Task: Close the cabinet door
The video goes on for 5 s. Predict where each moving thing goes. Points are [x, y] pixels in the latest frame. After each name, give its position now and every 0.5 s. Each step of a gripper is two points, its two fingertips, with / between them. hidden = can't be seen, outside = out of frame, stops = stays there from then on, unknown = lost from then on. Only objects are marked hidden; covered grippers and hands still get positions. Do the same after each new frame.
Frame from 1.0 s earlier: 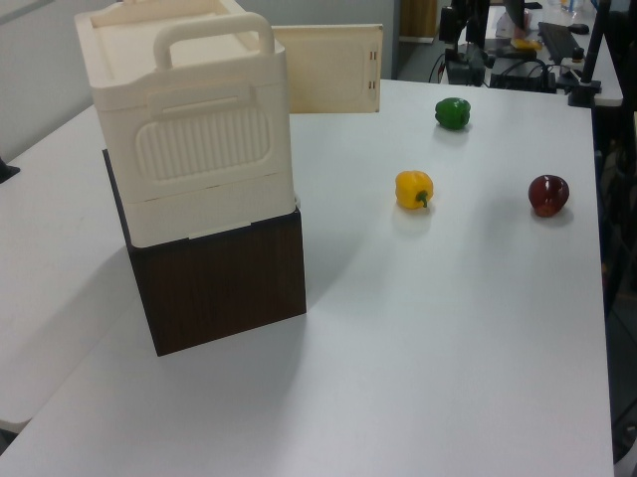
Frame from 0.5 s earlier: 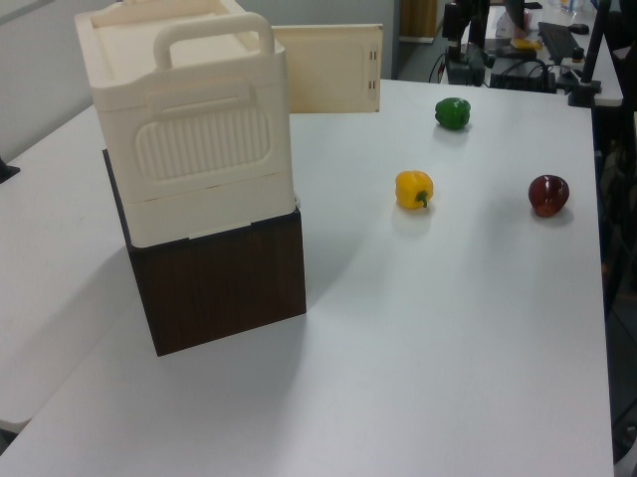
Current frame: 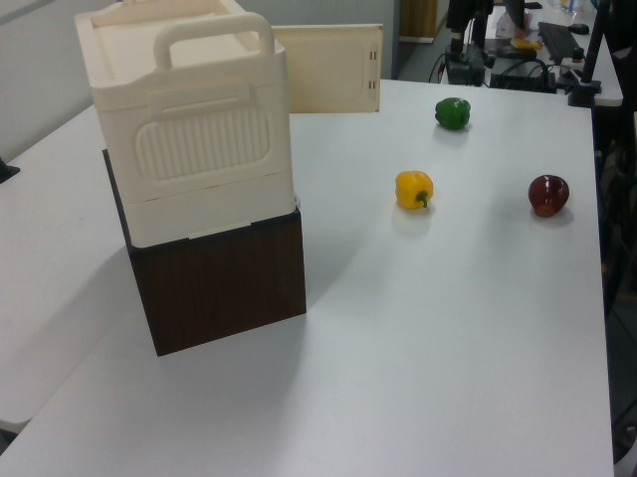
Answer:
cream plastic cabinet door: [306, 70] [306, 70] [306, 70] [306, 70] [306, 70] [306, 70] [306, 70] [302, 78] [286, 88] [267, 95] [252, 97]
gripper: [475, 42]/[456, 53] [471, 44]/[456, 53] [474, 58]/[475, 60] [462, 37]/[462, 37] [409, 33]/[409, 33] [364, 49]/[364, 49] [344, 53]/[346, 55] [328, 75]/[331, 77] [314, 101]/[315, 102] [286, 118]/[287, 119] [276, 126]/[277, 127]

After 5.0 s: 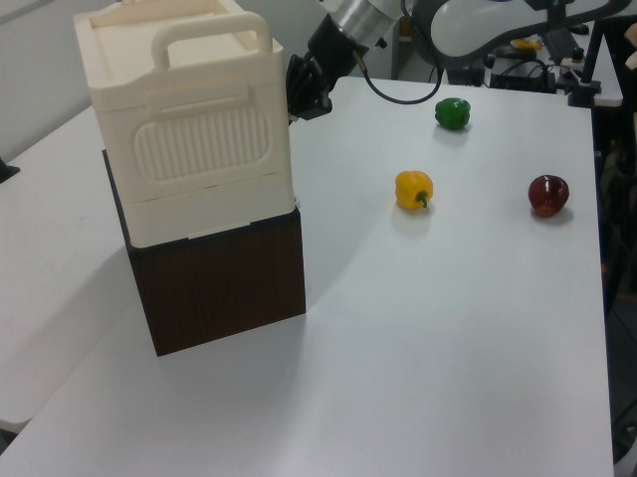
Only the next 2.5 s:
gripper: [276, 126]/[277, 127] [284, 137]/[285, 139] [374, 126]/[374, 129] [413, 91]/[402, 106] [435, 65]/[416, 83] [440, 63]/[421, 81]

